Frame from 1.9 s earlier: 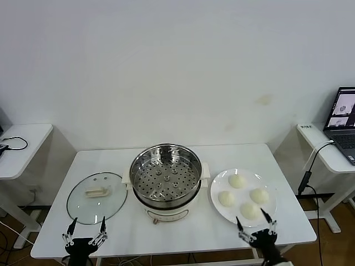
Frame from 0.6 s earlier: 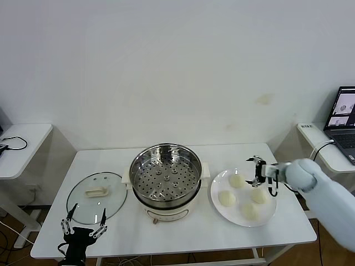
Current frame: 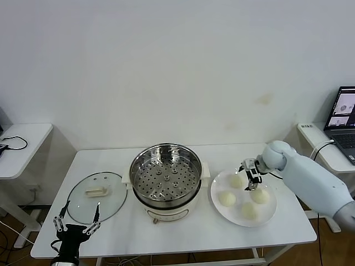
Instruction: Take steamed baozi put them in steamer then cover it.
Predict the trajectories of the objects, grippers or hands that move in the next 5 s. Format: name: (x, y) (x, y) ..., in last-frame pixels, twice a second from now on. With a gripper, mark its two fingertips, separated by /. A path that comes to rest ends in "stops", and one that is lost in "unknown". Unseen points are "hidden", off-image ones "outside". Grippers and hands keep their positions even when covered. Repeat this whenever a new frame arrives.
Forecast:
white baozi: (237, 181) (237, 181) (237, 181) (237, 180) (224, 160) (210, 140) (180, 144) (163, 156) (161, 159) stops
robot's left gripper: (72, 202)/(99, 206) (69, 200)/(97, 205) (67, 200)/(96, 205) (67, 199)/(95, 204) (68, 199)/(96, 204) (67, 199)/(95, 204) (61, 202)/(90, 206) (55, 203)/(84, 207) (56, 202)/(84, 206) (56, 201)/(85, 205) (59, 197)/(87, 202)
robot's right gripper: (240, 173)/(245, 190) (240, 173)/(245, 190) (236, 174)/(240, 188) (237, 175)/(240, 187) (236, 160)/(240, 171) (214, 130)/(218, 143) (175, 138)/(183, 150) (158, 152)/(168, 161) (158, 155)/(169, 162) (156, 149)/(173, 160) (188, 135)/(200, 153)

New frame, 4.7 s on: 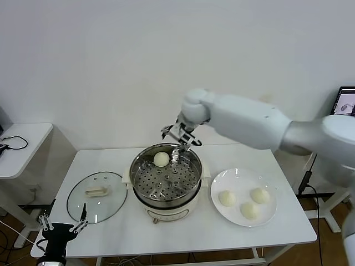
white baozi: (227, 198) (227, 198) (227, 198) (227, 198) (227, 198) (226, 197) (231, 182) (219, 151) (185, 153) (159, 164) (151, 173)
robot's left gripper: (57, 199)/(86, 204) (61, 196)/(89, 201) (60, 194)/(87, 199) (56, 194)/(84, 199) (54, 194)/(82, 199) (54, 194)/(82, 199) (55, 193)/(83, 198) (55, 191)/(84, 196) (51, 190)/(80, 195) stops
robot's right gripper: (165, 139)/(181, 153) (211, 142)/(220, 161) (235, 169)/(242, 188) (231, 185)/(238, 203) (226, 190)/(232, 208) (227, 194)/(230, 204) (231, 180)/(234, 190) (221, 144)/(224, 155) (183, 141)/(186, 153) (160, 161)/(161, 172) (150, 170)/(152, 180)

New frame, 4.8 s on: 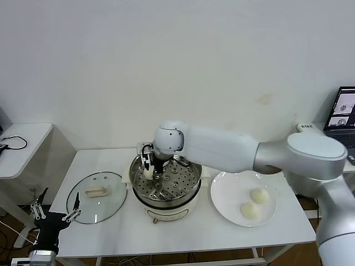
white baozi: (250, 211) (250, 211) (250, 211) (250, 211) (250, 211) (250, 210) (250, 210) (245, 200) (233, 179) (221, 158) (203, 153)
robot's left gripper: (50, 188)/(79, 193) (50, 188)/(80, 193) (50, 187)/(80, 192) (57, 188)/(85, 194) (61, 190)/(89, 196) (58, 192)/(87, 197) (55, 192)/(84, 197) (55, 192)/(84, 197) (57, 191)/(86, 196) (56, 191)/(85, 197) (52, 191)/(82, 196)
robot's right gripper: (153, 167)/(155, 177) (150, 167)/(151, 182) (162, 149)/(167, 169) (208, 150)/(215, 170) (247, 182)/(255, 202) (255, 197)/(263, 218) (249, 201)/(255, 218) (247, 202)/(251, 215) (250, 190)/(254, 203) (238, 154)/(241, 167) (198, 142)/(203, 155)

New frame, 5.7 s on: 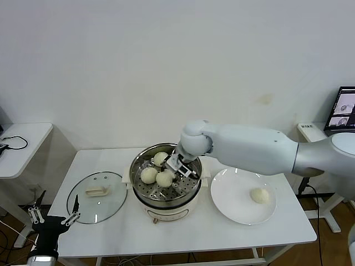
white baozi: (165, 178) (167, 184) (169, 187) stops
white baozi: (260, 195) (260, 195) (260, 195) (260, 195) (260, 195) (260, 195) (260, 195) (260, 195) (260, 194) (260, 191) (248, 162)
robot's left gripper: (48, 191)/(79, 195) (47, 191)/(78, 196) (47, 191)/(78, 195) (46, 188)/(77, 193) (51, 187)/(81, 192) (55, 187)/(85, 193) stops
robot's right gripper: (163, 172)/(173, 182) (163, 180)/(175, 187) (161, 180)/(180, 189) (169, 162)/(187, 176) (204, 146)/(213, 165) (249, 166)/(254, 186) (262, 181)/(266, 200) (261, 186)/(264, 204) (259, 188)/(261, 203) (261, 187)/(263, 199) (253, 160)/(254, 173)

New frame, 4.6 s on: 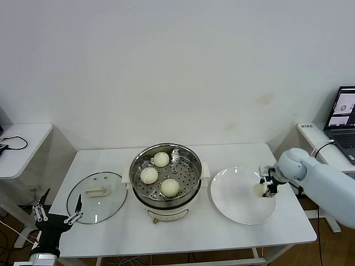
white baozi: (261, 189) (245, 155) (202, 140) (184, 155) (177, 168) stops
robot's left gripper: (52, 189)/(82, 195) (54, 189)/(83, 194) (54, 188)/(84, 193) (50, 187)/(81, 192) (49, 188)/(79, 193) (49, 186)/(80, 191) (53, 186)/(83, 191) (57, 189)/(86, 193) (60, 193)/(84, 202) (76, 195)/(85, 209) (84, 187)/(88, 201)
robot's right gripper: (261, 185)/(263, 197) (247, 152)/(248, 165) (206, 133)/(207, 147) (185, 151)/(185, 164) (180, 162)/(180, 175) (181, 154)/(181, 174) (187, 138)/(183, 159) (206, 123)/(190, 139) (260, 138)/(238, 144) (294, 171)/(271, 172) (306, 186)/(282, 185)

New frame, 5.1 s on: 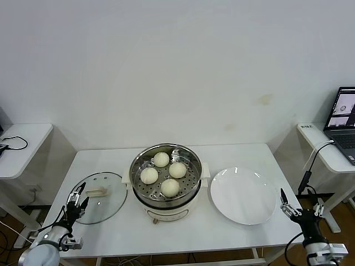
glass lid with cream handle: (97, 198) (97, 198) (97, 198) (97, 197) (93, 195) (88, 193) (74, 188) (73, 178) (99, 171) (128, 169) (150, 168)
robot's left gripper: (85, 184)/(89, 198) (92, 179)/(95, 193) (93, 174)/(95, 188) (92, 174)/(94, 186) (93, 180)/(94, 184) (90, 178)/(90, 179) (71, 171)/(71, 172) (61, 159)/(62, 160) (97, 150)/(98, 151) (128, 148)/(128, 150) (148, 145)/(148, 147)
robot's right gripper: (308, 189)/(283, 187) (309, 194)/(285, 192) (307, 198)/(283, 196) (303, 200)/(279, 197) (300, 201)/(276, 198) (297, 201)/(274, 198) (293, 199)/(270, 197) (290, 199)/(266, 198) (287, 200)/(263, 201) (276, 202)/(252, 205) (270, 205)/(246, 209)

